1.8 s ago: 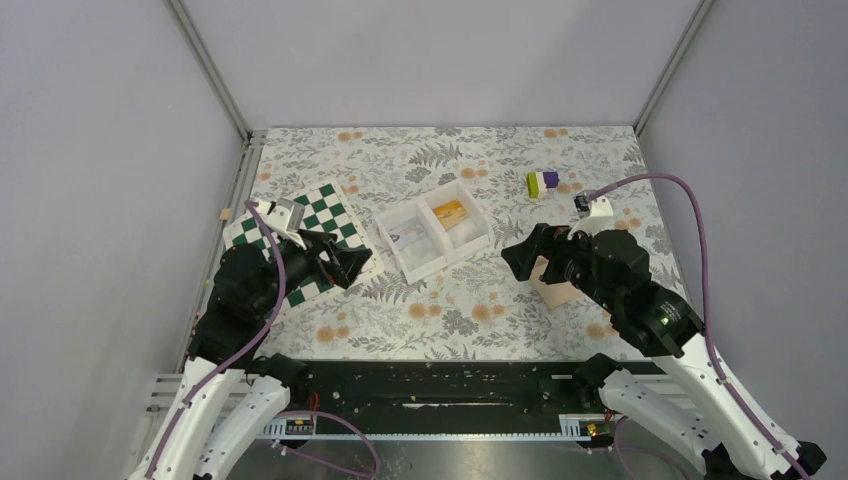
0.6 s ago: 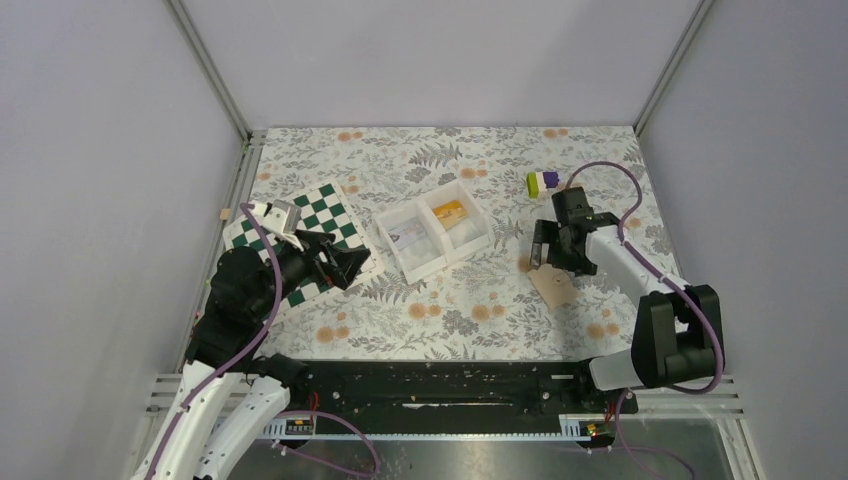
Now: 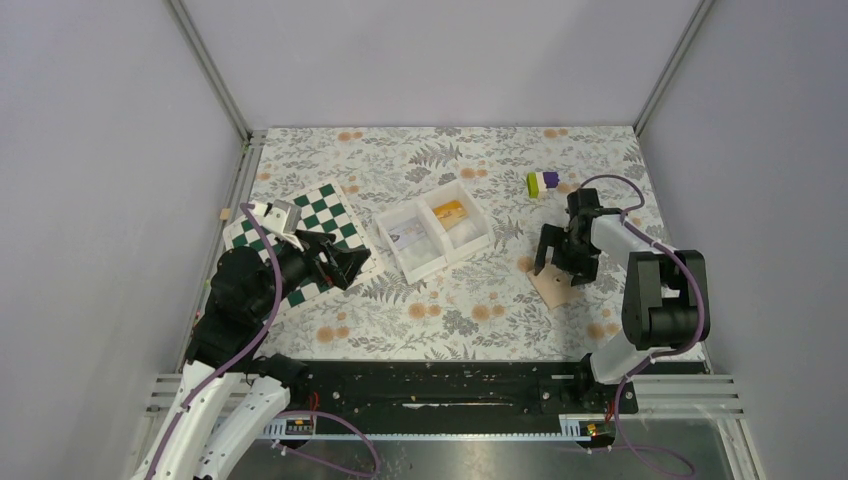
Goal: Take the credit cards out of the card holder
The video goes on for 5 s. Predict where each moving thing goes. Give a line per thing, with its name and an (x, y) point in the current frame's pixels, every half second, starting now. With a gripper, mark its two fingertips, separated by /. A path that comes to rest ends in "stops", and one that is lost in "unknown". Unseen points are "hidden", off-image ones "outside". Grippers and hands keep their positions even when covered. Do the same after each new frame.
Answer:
beige card holder: (554, 284) (535, 283) (523, 282) (523, 282) (522, 279) (522, 276) (527, 275) (484, 277) (449, 261) (439, 258) (437, 260)
robot's left gripper: (335, 235)/(368, 248) (336, 235)/(369, 249) (337, 235)/(370, 249) (340, 235)/(373, 249) (340, 235)/(373, 249) (344, 236)/(376, 248) (358, 251)/(387, 256) (385, 271)/(405, 269) (413, 265)/(418, 264) (430, 266)/(422, 267) (441, 269)/(430, 266)
robot's right gripper: (537, 274)/(570, 283) (519, 270)/(541, 280) (512, 267)/(538, 277) (524, 275)/(552, 288) (524, 285)/(534, 291) (533, 282)/(533, 282) (534, 274)/(534, 274) (494, 279)/(494, 279) (456, 261)/(456, 261) (447, 258)/(447, 258) (446, 256)/(446, 256)

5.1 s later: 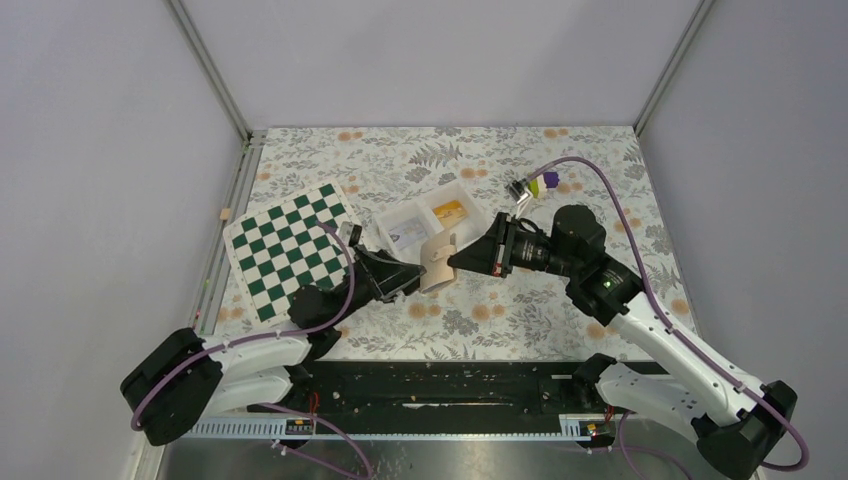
beige card holder: (437, 261) (431, 265) (430, 274) (429, 276) (428, 280) (427, 282) (426, 284) (423, 285) (421, 287) (421, 291) (426, 298)
robot's left gripper: (436, 268)/(424, 266) (431, 267)/(429, 266) (427, 272)/(427, 273) (426, 271)/(427, 271) (426, 276)/(428, 275) (425, 280)/(427, 279) (424, 281)/(426, 279) (417, 280)/(419, 279) (413, 282)/(416, 283) (418, 287)/(420, 289) (422, 293)/(424, 294)
robot's right gripper: (448, 261)/(448, 261) (451, 272)/(451, 272) (461, 279)/(461, 279) (461, 276)/(471, 275) (435, 283)/(454, 278) (431, 286)/(446, 281) (441, 279)/(441, 279) (460, 280)/(465, 278) (454, 295)/(472, 281) (433, 298)/(451, 285) (450, 307)/(453, 303)

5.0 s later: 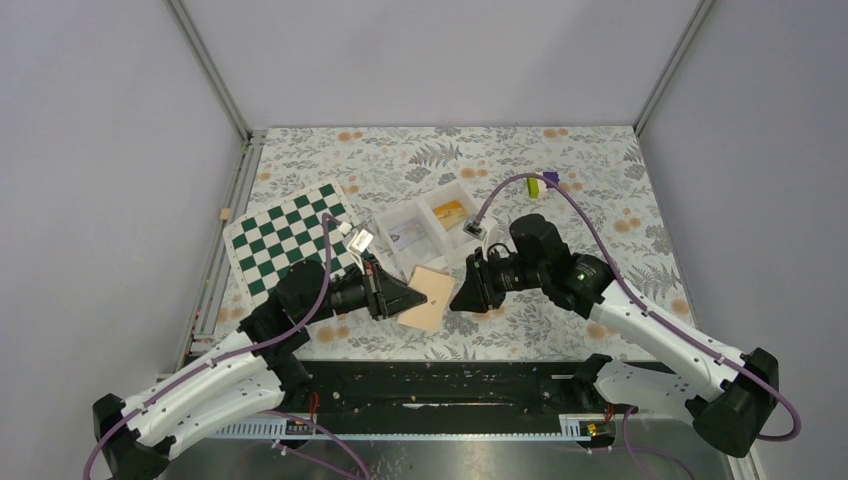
beige card holder: (427, 298) (432, 301) (437, 299) (439, 295) (435, 288) (432, 281) (429, 275) (426, 268) (422, 262) (424, 259) (429, 258)
robot's left gripper: (423, 294)/(425, 295) (429, 296)/(430, 298) (430, 292)/(433, 297) (424, 290)/(435, 300) (421, 290)/(432, 301) (421, 283)/(429, 294) (414, 274)/(422, 304) (430, 282)/(436, 292) (423, 270)/(425, 270) (406, 239)/(407, 238) (408, 237)/(409, 236)
robot's right gripper: (450, 306)/(453, 303) (445, 318)/(448, 310) (447, 310)/(447, 310) (449, 306)/(449, 306) (457, 309)/(457, 309) (467, 314)/(467, 314) (451, 299)/(451, 299) (443, 296)/(443, 296) (442, 273)/(461, 254) (431, 267)/(463, 254) (405, 264)/(438, 254)

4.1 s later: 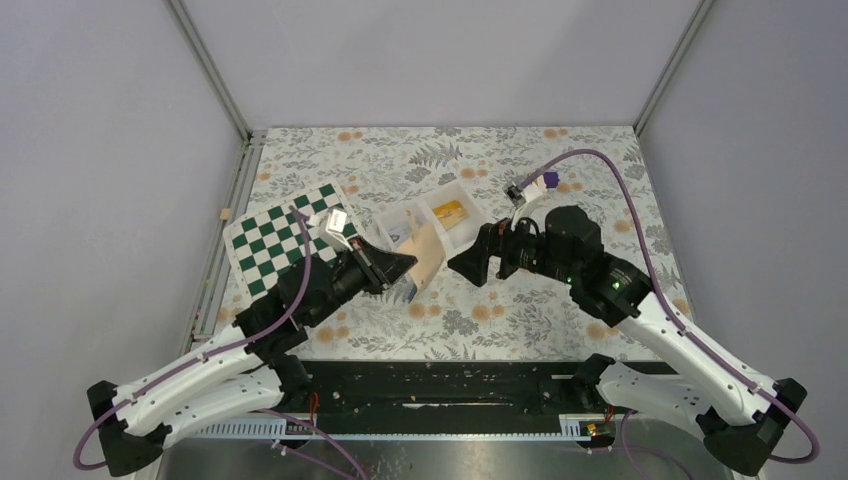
beige card holder: (421, 260) (426, 259) (430, 257) (434, 256) (438, 255) (442, 254) (446, 252) (451, 251) (455, 250) (459, 249) (463, 248)
robot's left gripper: (413, 256)/(413, 256) (407, 238)/(407, 237) (410, 238)/(410, 237) (405, 238)/(405, 236) (404, 240)/(404, 239) (407, 243)/(410, 228) (389, 267)/(402, 256) (423, 260)/(432, 261) (437, 264)/(439, 264) (441, 257)/(435, 259) (438, 252)/(436, 253)
robot's right gripper: (448, 262)/(474, 246) (423, 259)/(454, 249) (408, 257)/(441, 249) (407, 252)/(431, 246) (410, 252)/(415, 251) (430, 254)/(430, 254) (469, 227)/(469, 227) (479, 234)/(479, 234) (484, 235)/(484, 235) (485, 237)/(485, 237) (479, 246)/(479, 246)

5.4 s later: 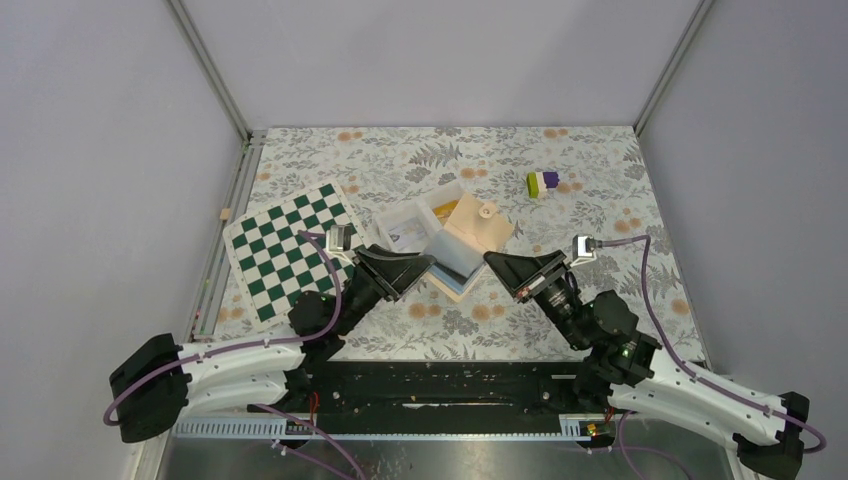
beige card holder: (466, 247) (466, 254) (466, 261) (465, 268) (465, 275) (465, 282) (464, 289) (464, 296) (463, 303) (463, 310) (463, 317)
robot's left gripper: (436, 251)/(432, 254) (442, 253)/(440, 254) (446, 253)/(444, 254) (451, 259)/(448, 259) (452, 262)/(449, 261) (447, 259)/(446, 259) (434, 250)/(435, 249) (436, 275)/(439, 274) (437, 275)/(440, 274) (437, 286)/(439, 287) (440, 304)/(441, 307)
robot's right gripper: (485, 252)/(485, 252) (489, 248)/(489, 248) (491, 247)/(491, 247) (490, 246)/(490, 246) (489, 246)/(489, 246) (486, 258)/(485, 259) (482, 276)/(482, 275) (456, 287)/(458, 285) (444, 294)/(447, 293) (463, 285)/(471, 278) (460, 311)/(467, 297)

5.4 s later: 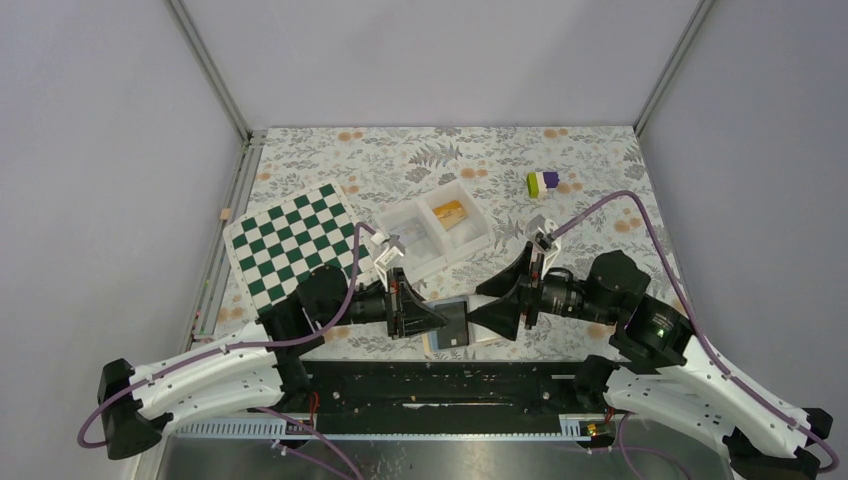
beige card holder: (462, 322) (463, 320) (464, 319) (465, 317) (465, 315) (466, 313) (467, 312) (467, 310) (465, 300) (462, 288) (461, 285)
robot's left gripper: (446, 318)/(447, 321) (447, 324)/(448, 327) (447, 327)/(448, 331) (443, 321)/(444, 336) (440, 321)/(439, 329) (435, 318)/(434, 328) (437, 319)/(436, 325) (437, 313)/(437, 315) (433, 293)/(433, 294) (430, 287)/(430, 288) (431, 286)/(431, 287)
robot's right gripper: (465, 313)/(474, 288) (457, 324)/(465, 291) (457, 315)/(457, 315) (458, 309)/(458, 309) (463, 307)/(463, 307) (464, 306)/(464, 306) (465, 307)/(465, 307) (468, 296)/(468, 281) (488, 288)/(490, 280) (467, 287)/(469, 283) (465, 285)/(466, 282)

